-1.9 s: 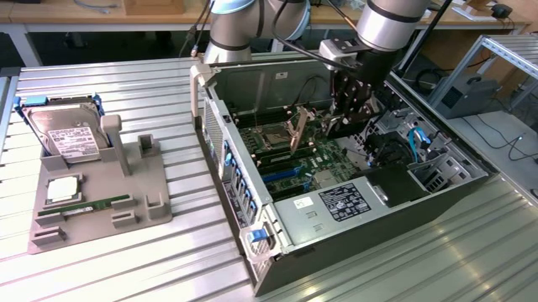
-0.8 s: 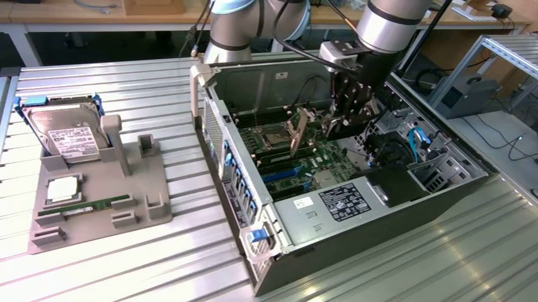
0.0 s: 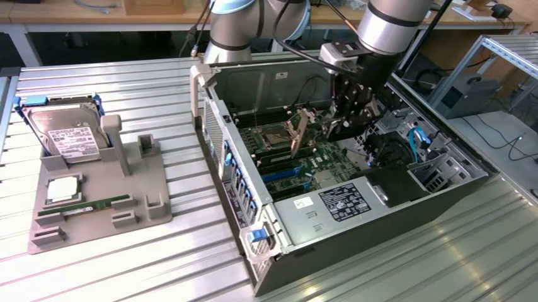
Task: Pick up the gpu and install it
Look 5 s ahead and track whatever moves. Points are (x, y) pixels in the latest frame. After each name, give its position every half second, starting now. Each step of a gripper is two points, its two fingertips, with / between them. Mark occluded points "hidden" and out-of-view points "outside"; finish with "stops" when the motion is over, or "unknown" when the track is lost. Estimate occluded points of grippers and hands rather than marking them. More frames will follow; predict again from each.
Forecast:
graphics card with metal bracket: (334, 132) (334, 132) (334, 133) (334, 133) (335, 134) (335, 135) (335, 135) (329, 137) (324, 139) (318, 142) (311, 146)
gripper: (336, 124)/(340, 130) (336, 125)/(340, 131) (336, 125)/(340, 132) (336, 126)/(341, 133) (336, 127)/(341, 133) (337, 127)/(341, 134) (337, 128)/(341, 134) (333, 129)/(337, 136) (324, 131)/(329, 138) (317, 136)/(321, 142) (311, 140)/(315, 146)

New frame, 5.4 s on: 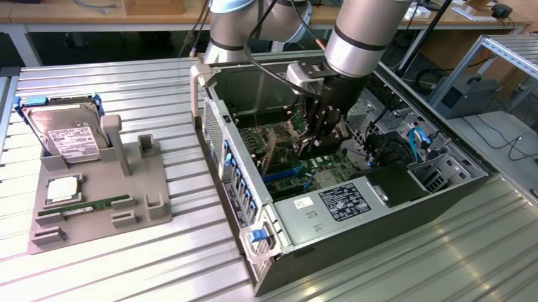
graphics card with metal bracket: (306, 148) (301, 153) (295, 157) (290, 161) (285, 164) stops
gripper: (308, 142)/(312, 149) (304, 146)/(308, 153) (296, 151)/(299, 158) (290, 154)/(294, 161) (285, 157)/(288, 164) (281, 157)/(285, 164) (281, 159)/(284, 166) (281, 158)/(284, 165) (285, 157)/(289, 164) stops

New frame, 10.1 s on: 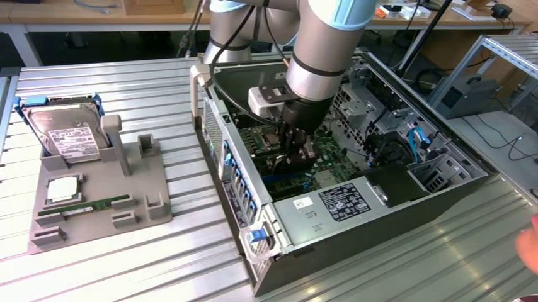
graphics card with metal bracket: (281, 166) (281, 167) (282, 167) (282, 166) (284, 166) (285, 166) (284, 166) (284, 167) (286, 165) (291, 161) (297, 157)
gripper: (281, 159)/(284, 166) (282, 160)/(285, 167) (282, 160)/(286, 167) (283, 159)/(286, 166) (284, 159)/(288, 166) (284, 159)/(287, 166) (283, 159)/(286, 166) (283, 160)/(286, 167) (283, 160)/(286, 167) (286, 157)/(289, 164) (295, 154)/(299, 161)

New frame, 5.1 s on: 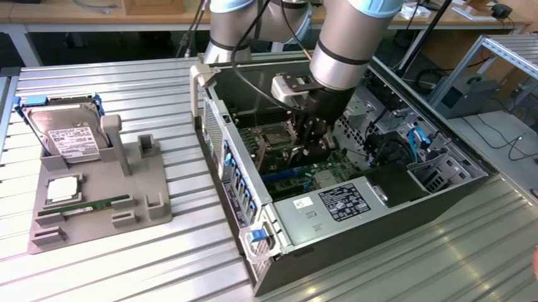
graphics card with metal bracket: (298, 156) (300, 154) (297, 155) (291, 158) (284, 161) stops
gripper: (296, 152)/(300, 159) (298, 151)/(302, 157) (301, 150)/(305, 157) (293, 152)/(296, 159) (285, 154)/(289, 161) stops

